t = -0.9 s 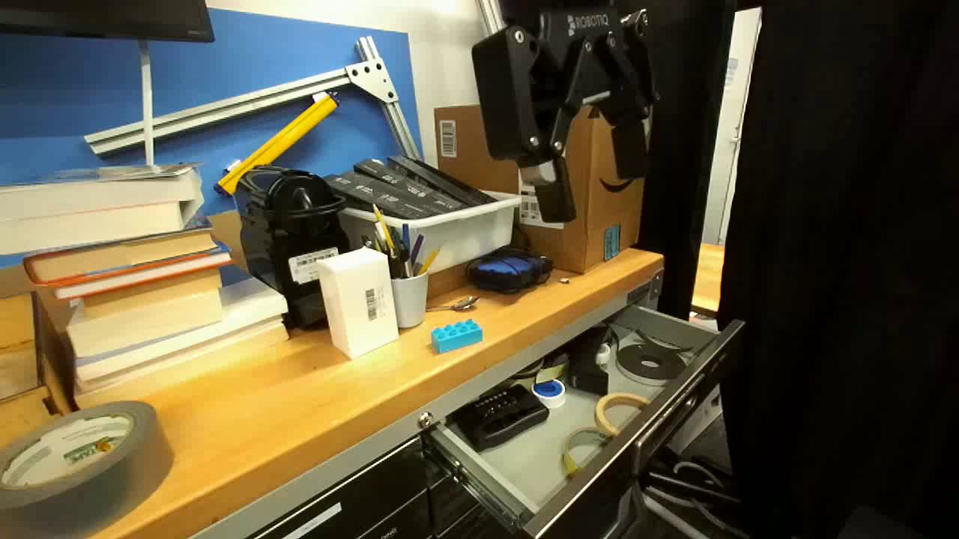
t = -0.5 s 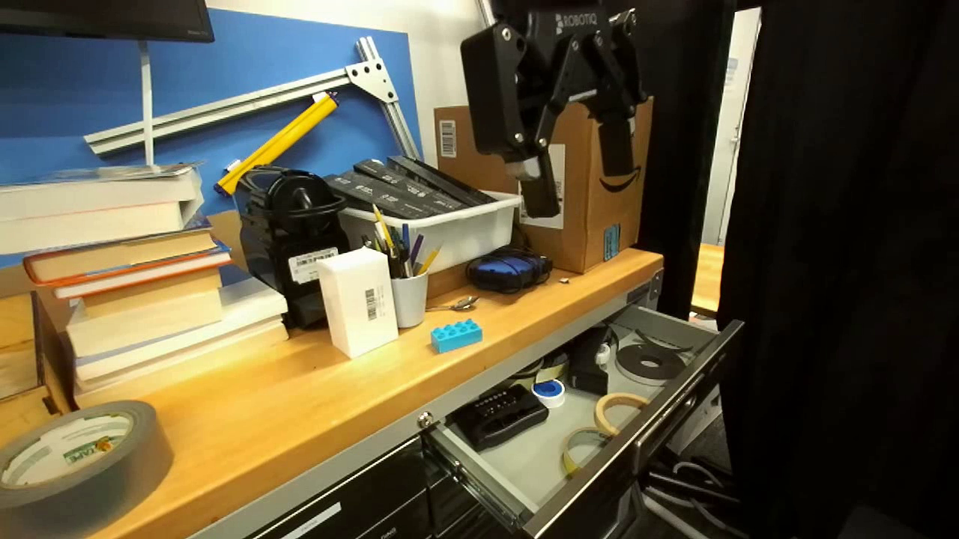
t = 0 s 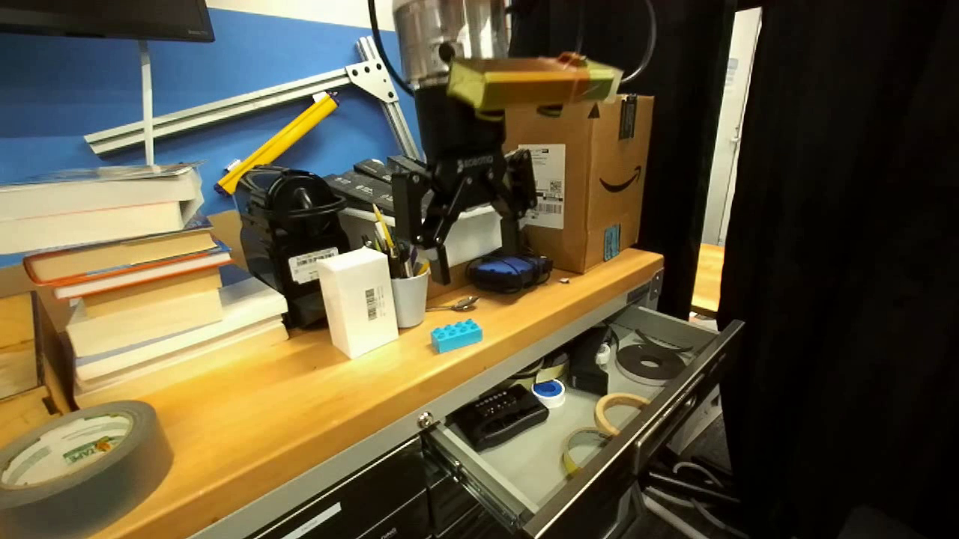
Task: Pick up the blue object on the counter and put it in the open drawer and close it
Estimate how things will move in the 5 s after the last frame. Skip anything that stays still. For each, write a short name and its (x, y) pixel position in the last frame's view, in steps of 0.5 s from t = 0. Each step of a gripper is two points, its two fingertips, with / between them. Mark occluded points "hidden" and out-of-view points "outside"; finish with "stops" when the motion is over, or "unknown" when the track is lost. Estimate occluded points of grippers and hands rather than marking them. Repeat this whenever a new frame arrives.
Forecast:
blue toy brick: (456, 335) (456, 335) (458, 335) (461, 334) (518, 337) (576, 384) (544, 427) (548, 431) (548, 431) (511, 406) hidden
gray metal drawer with black front: (584, 410) (584, 410) (584, 410) (584, 410) (584, 410) (584, 410) (584, 410) (584, 410) (584, 410) (547, 396) (511, 381)
gripper: (510, 253)/(446, 280) (494, 303)/(437, 324) (490, 323)/(434, 341) (478, 331)/(436, 342) (538, 334)/(495, 346) (604, 386)/(558, 393) (623, 398)/(558, 405) (712, 416)/(643, 437) (740, 492)/(673, 522) (683, 479)/(616, 494) (625, 441)/(567, 440)

